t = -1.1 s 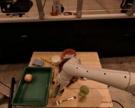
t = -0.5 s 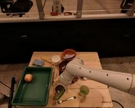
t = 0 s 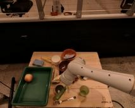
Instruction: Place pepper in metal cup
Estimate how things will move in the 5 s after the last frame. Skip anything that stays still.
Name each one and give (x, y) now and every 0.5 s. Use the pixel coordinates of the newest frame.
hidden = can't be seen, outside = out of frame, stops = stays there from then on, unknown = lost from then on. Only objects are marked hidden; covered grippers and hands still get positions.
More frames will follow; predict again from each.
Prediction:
green pepper: (61, 93) (66, 97) (65, 96) stops

